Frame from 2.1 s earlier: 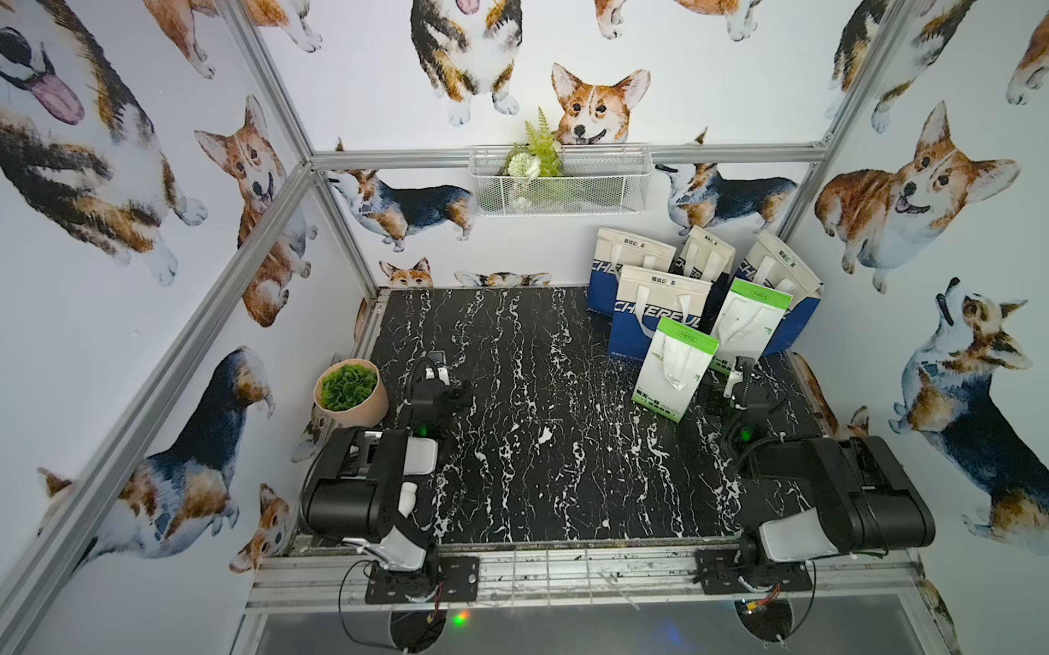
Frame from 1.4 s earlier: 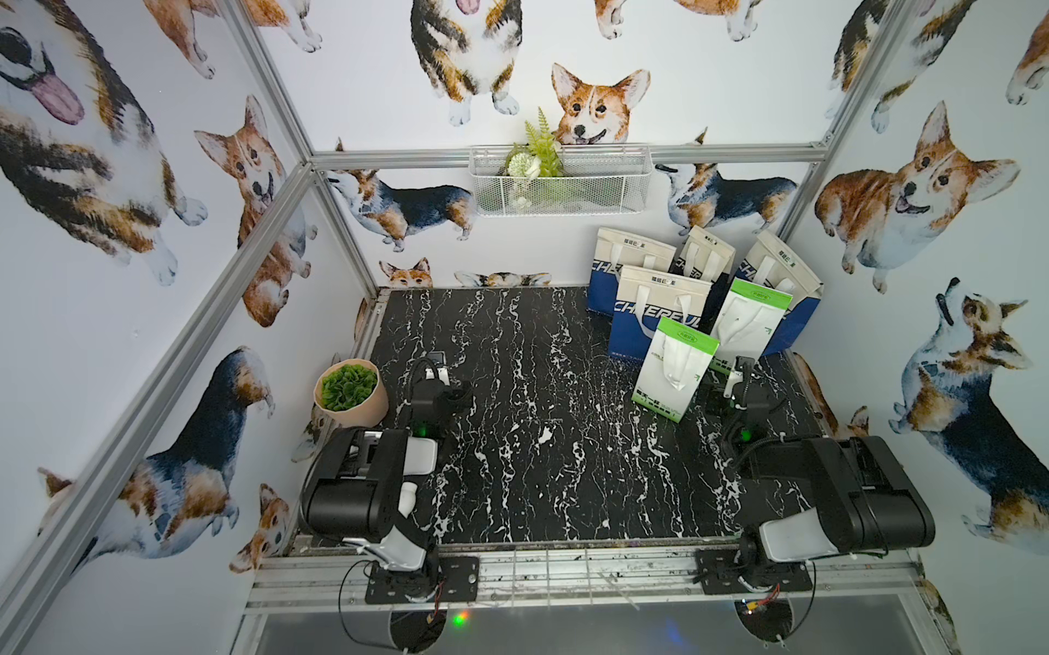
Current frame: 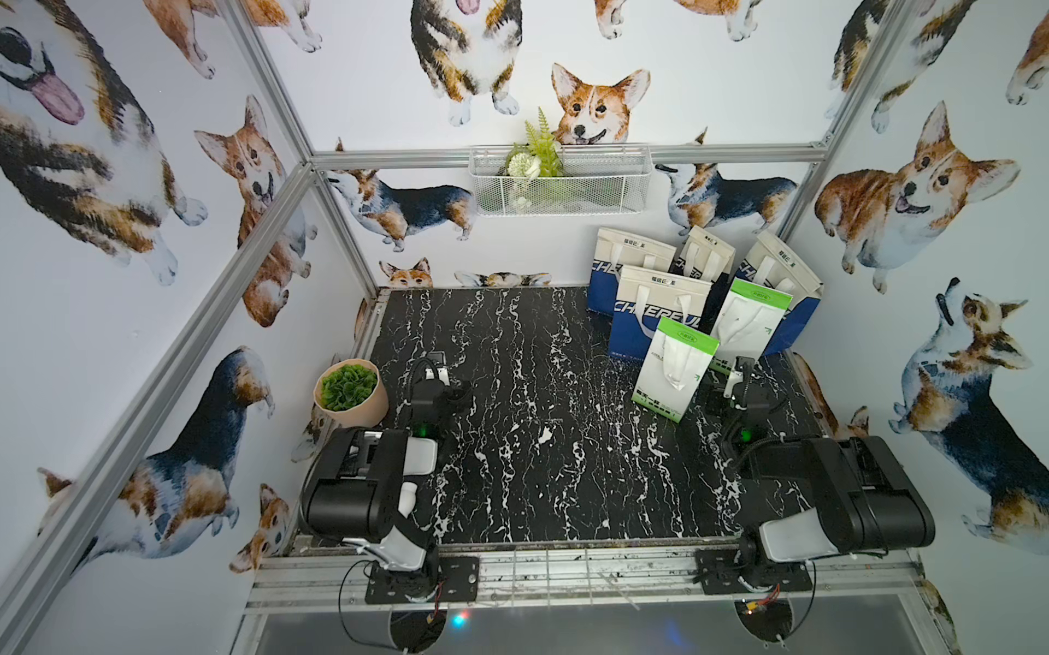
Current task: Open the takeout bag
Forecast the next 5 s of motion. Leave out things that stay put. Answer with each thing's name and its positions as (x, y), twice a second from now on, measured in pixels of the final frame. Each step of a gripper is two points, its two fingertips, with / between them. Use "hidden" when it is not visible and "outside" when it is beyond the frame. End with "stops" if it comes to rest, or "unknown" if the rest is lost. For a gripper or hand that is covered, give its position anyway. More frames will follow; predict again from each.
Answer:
green and white takeout bag: (674, 368) (674, 368) (674, 368) (674, 368) (674, 368) (674, 368) (669, 368) (661, 368) (642, 376) (592, 414) (576, 428)
left gripper: (433, 362)/(462, 365) (427, 362)/(458, 363) (425, 361)/(457, 362) (435, 357)/(466, 355) (477, 360)/(498, 363) (545, 408)/(541, 428) (554, 427)/(546, 444) (555, 425)/(547, 442) (556, 426)/(547, 442) (555, 435)/(561, 445) (550, 442)/(569, 449)
right gripper: (711, 373)/(734, 368) (717, 371)/(739, 366) (733, 376)/(754, 367) (744, 382)/(764, 365) (732, 372)/(746, 366) (704, 351)/(711, 372) (689, 343)/(697, 361) (676, 346)/(683, 358) (656, 353)/(662, 361) (613, 386)/(617, 392) (598, 400)/(601, 406)

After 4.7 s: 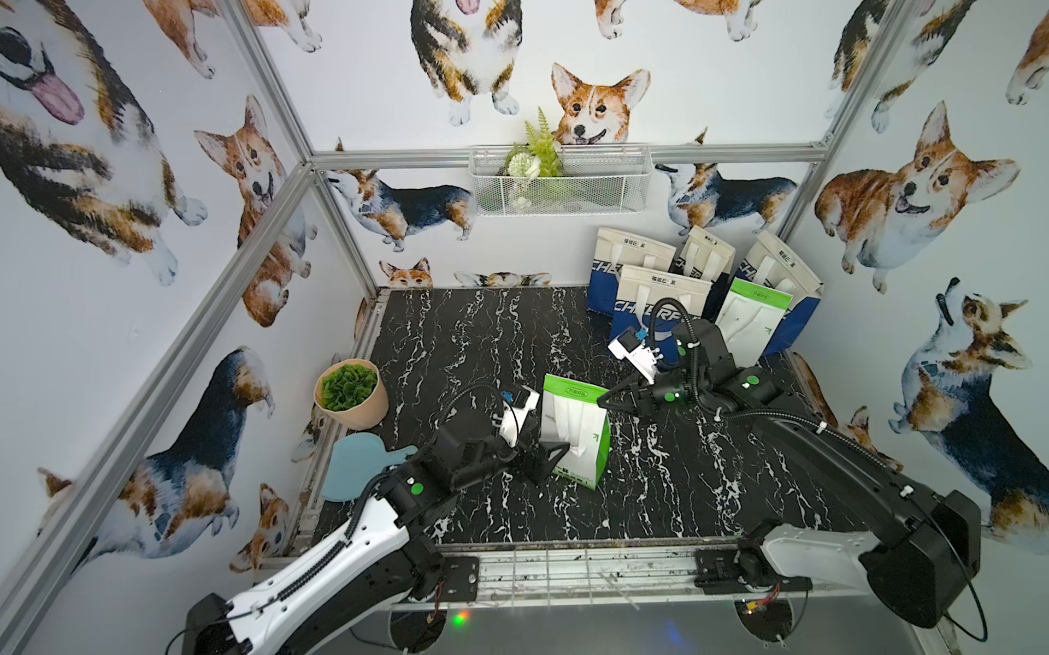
right gripper: (597, 400)/(600, 406) (598, 400)/(601, 406) (607, 395)/(610, 401) (619, 386)/(622, 393) (620, 391)/(623, 397) (619, 404)/(622, 411) (622, 412)/(625, 420) (631, 394)/(630, 406) (616, 395)/(613, 412) (600, 404)/(595, 426) (582, 409)/(579, 436)

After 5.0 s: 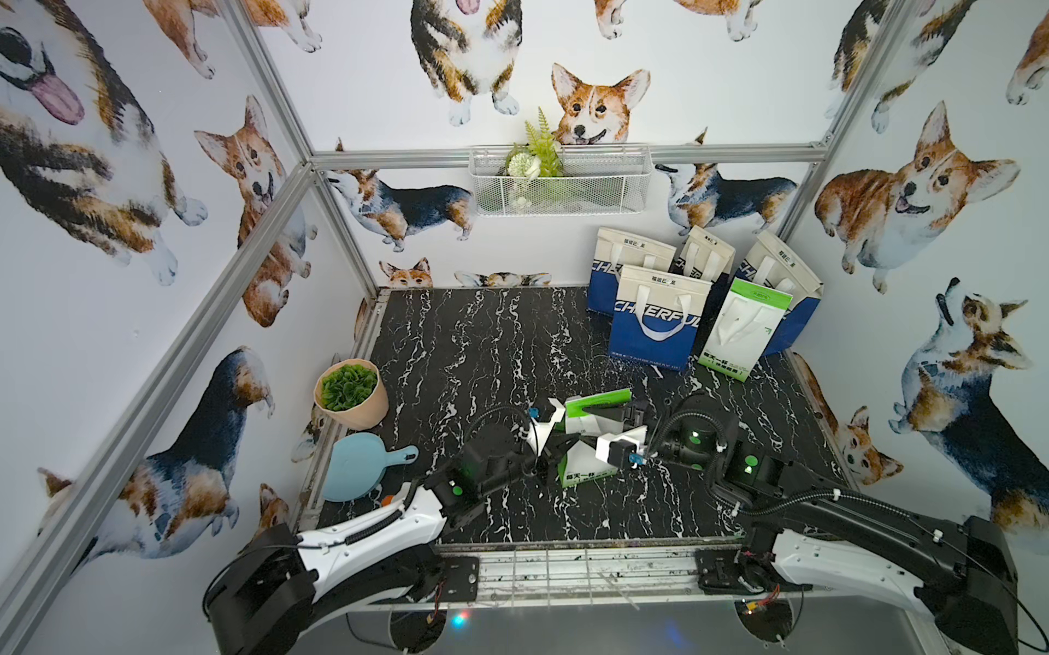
right gripper: (582, 409)/(579, 436) (575, 404)/(572, 426) (575, 401)/(573, 419) (574, 398)/(575, 412) (575, 396)/(576, 408) (578, 397)/(580, 408) (579, 395)/(582, 406) (578, 391)/(584, 403) (575, 388)/(592, 402) (572, 385)/(600, 401) (566, 378)/(609, 398)

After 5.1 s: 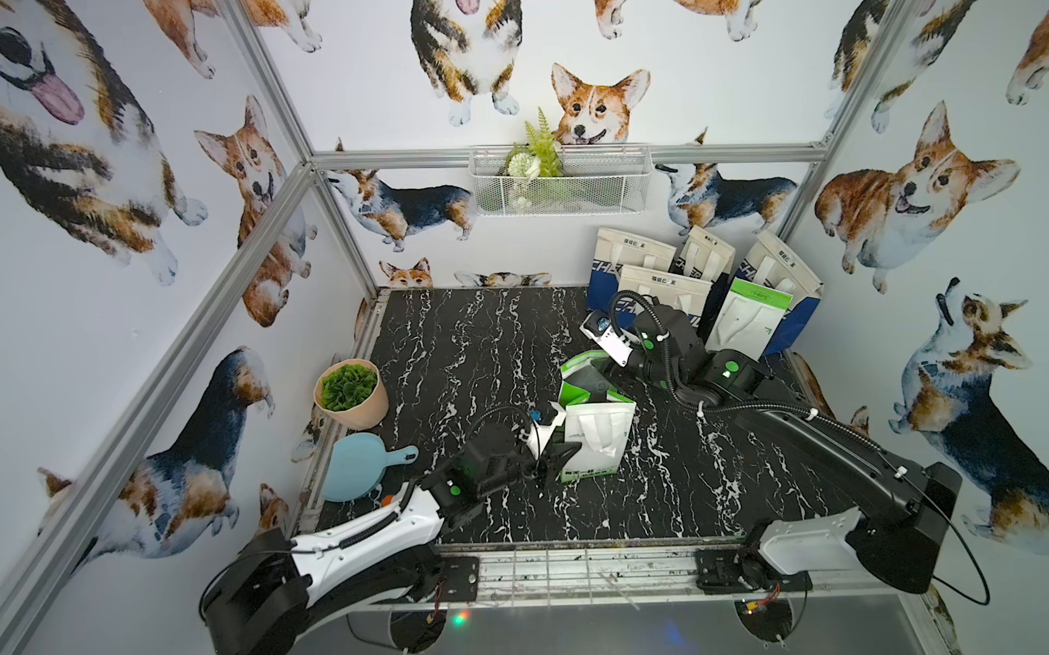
green and white takeout bag: (597, 418) (597, 428) (597, 429) (600, 429) (589, 414) (553, 367) (511, 315) (460, 279) (420, 270) (405, 274) (408, 275)
left gripper: (564, 427)/(582, 442) (565, 427)/(587, 447) (564, 423)/(585, 441) (568, 418)/(587, 428) (561, 398)/(576, 403) (530, 359)/(541, 366) (492, 319)/(503, 326) (444, 285)/(455, 290) (402, 273)/(413, 278) (388, 275)/(399, 280) (399, 271)/(416, 273)
right gripper: (566, 377)/(610, 398) (610, 367)/(634, 398) (647, 373)/(628, 395) (658, 372)/(638, 390) (668, 370)/(648, 382) (667, 369)/(647, 382) (660, 371)/(641, 385) (641, 378)/(624, 391) (626, 384)/(609, 397) (621, 386)/(605, 400) (628, 383)/(612, 395)

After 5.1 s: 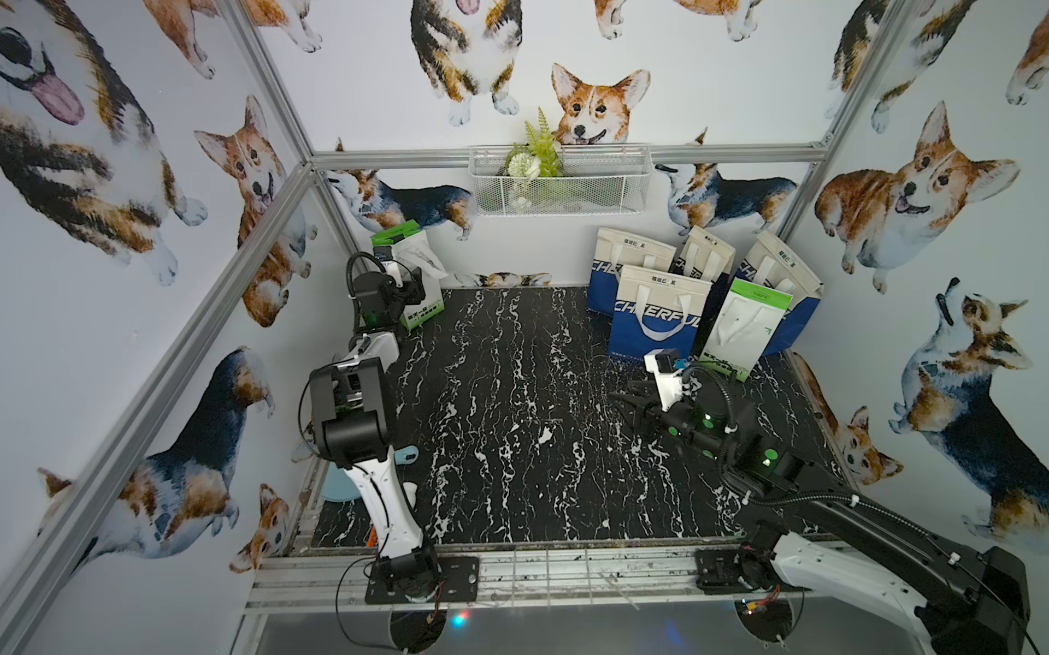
blue and cream takeout bag: (657, 316) (657, 316) (657, 316) (657, 316) (659, 317) (661, 319) (657, 319) (648, 316) (634, 315) (626, 322) (599, 361)
left gripper: (403, 270)/(421, 270) (411, 306)/(431, 301) (509, 374)/(518, 379) (552, 412)/(546, 429) (550, 413)/(545, 429) (555, 412)/(548, 428) (555, 413)/(549, 430) (554, 416)/(548, 432) (554, 416)/(547, 432) (551, 420)/(546, 436) (552, 424)/(549, 440)
right gripper: (631, 382)/(615, 393) (631, 382)/(615, 393) (643, 370)/(633, 384) (663, 344)/(662, 361) (671, 321)/(669, 338) (675, 316)/(673, 334) (670, 317)/(669, 333) (662, 320)/(662, 331) (666, 325)/(664, 336) (655, 338)/(655, 348) (634, 376)/(636, 385)

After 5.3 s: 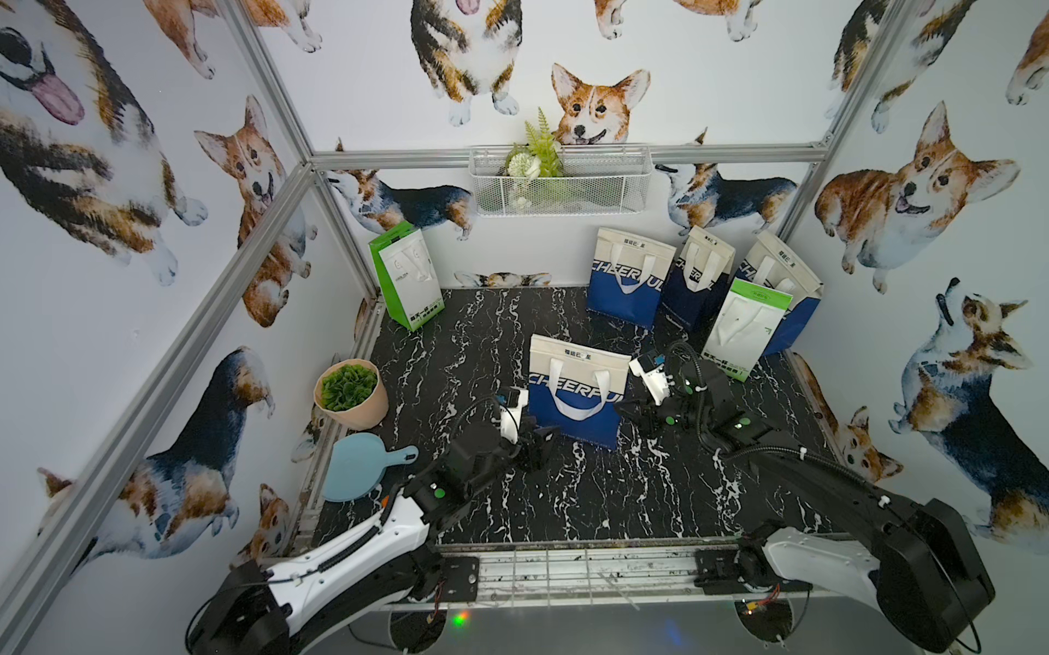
blue and cream takeout bag: (577, 391) (588, 399) stops
left gripper: (552, 427)/(552, 442) (548, 431)/(558, 438) (549, 435)/(567, 437) (553, 428)/(571, 432) stops
right gripper: (620, 406)/(623, 414) (632, 403)/(635, 412) (639, 401)/(641, 413) (643, 402)/(648, 416) (649, 395)/(654, 411) (634, 389)/(633, 407) (596, 389)/(597, 403) (568, 383)/(576, 393) (561, 374)/(571, 387) stops

